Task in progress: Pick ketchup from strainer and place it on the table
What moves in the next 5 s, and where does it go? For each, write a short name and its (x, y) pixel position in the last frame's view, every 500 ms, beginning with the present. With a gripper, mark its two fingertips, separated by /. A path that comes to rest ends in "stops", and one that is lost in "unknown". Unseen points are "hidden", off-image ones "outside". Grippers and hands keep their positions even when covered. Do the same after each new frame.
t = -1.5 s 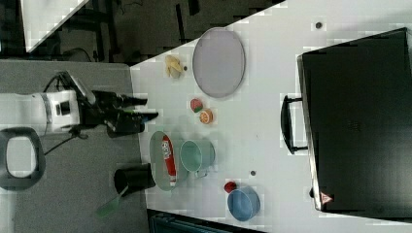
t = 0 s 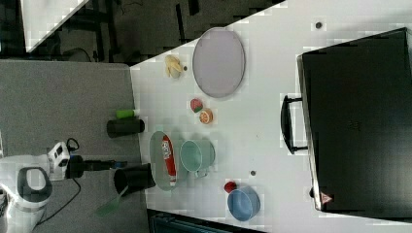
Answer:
red ketchup bottle: (169, 158) (169, 158) (168, 158) (165, 159) (162, 159) (153, 155) (138, 147) (140, 133) (188, 102) (228, 118) (240, 128)
robot gripper: (127, 164)/(115, 165) (144, 154)/(134, 156) (157, 149)/(148, 151) (162, 152)/(155, 154) (168, 154)/(162, 156) (163, 151)/(157, 153) (148, 143)/(142, 145) (152, 130)/(145, 131) (203, 104)/(198, 104) (241, 121)/(236, 122) (249, 127)/(246, 129)

